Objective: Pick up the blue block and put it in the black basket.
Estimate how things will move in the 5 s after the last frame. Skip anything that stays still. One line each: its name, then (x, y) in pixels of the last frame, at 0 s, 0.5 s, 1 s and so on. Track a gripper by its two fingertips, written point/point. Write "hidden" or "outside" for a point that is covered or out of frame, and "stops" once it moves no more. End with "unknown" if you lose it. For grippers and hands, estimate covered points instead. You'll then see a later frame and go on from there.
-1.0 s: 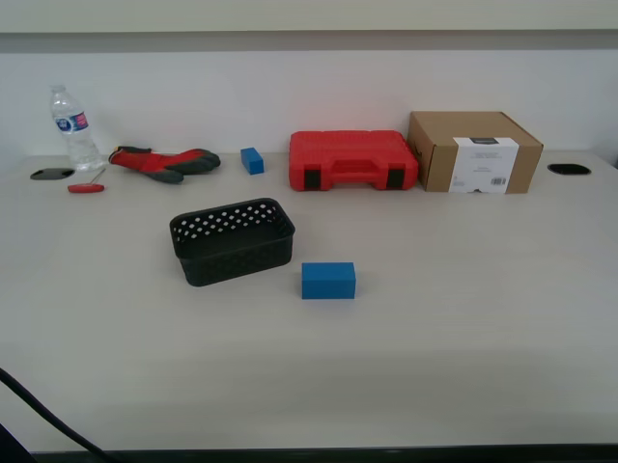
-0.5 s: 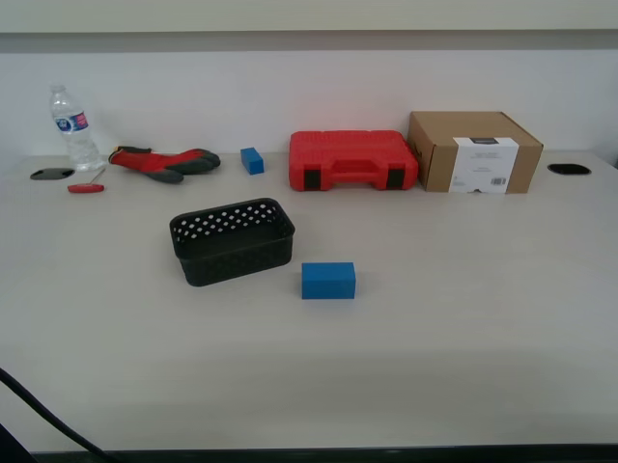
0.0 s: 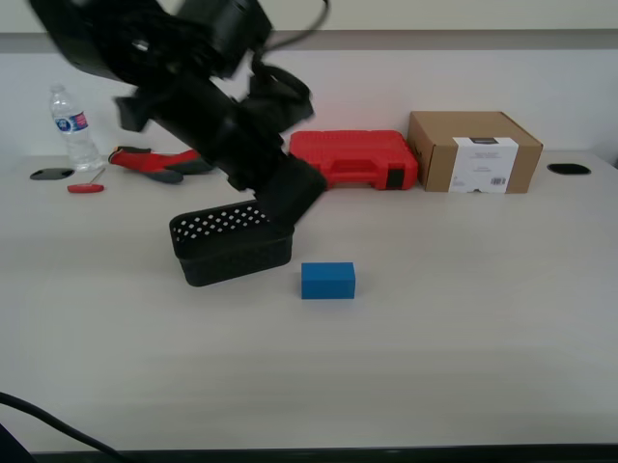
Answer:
blue block: (328, 281) (328, 281) (328, 281) (334, 275) (332, 280) (329, 287) (329, 287) (331, 286) (311, 268) (257, 226) (234, 229)
robot's left gripper: (302, 199)/(302, 199) (312, 287)/(312, 287) (332, 230)/(348, 265) (325, 282)/(330, 299) (338, 297)/(339, 299) (309, 155)/(309, 157) (346, 250)/(347, 251) (331, 263)/(347, 295) (330, 227)/(336, 243) (226, 180)/(237, 191) (225, 225)/(235, 235)

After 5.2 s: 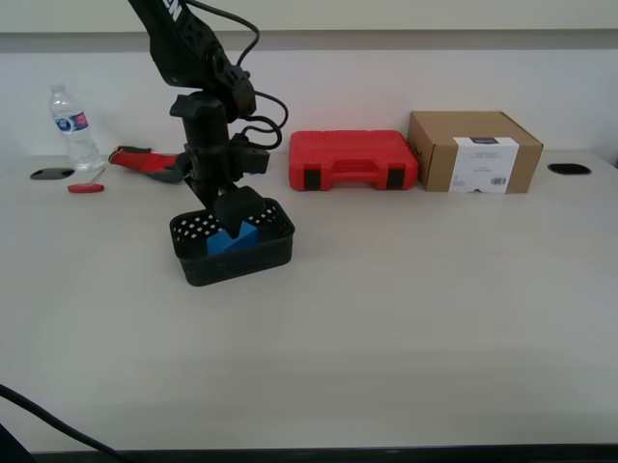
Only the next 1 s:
robot's left gripper: (221, 222)/(238, 240) (236, 198)/(236, 198) (236, 197)/(236, 197)

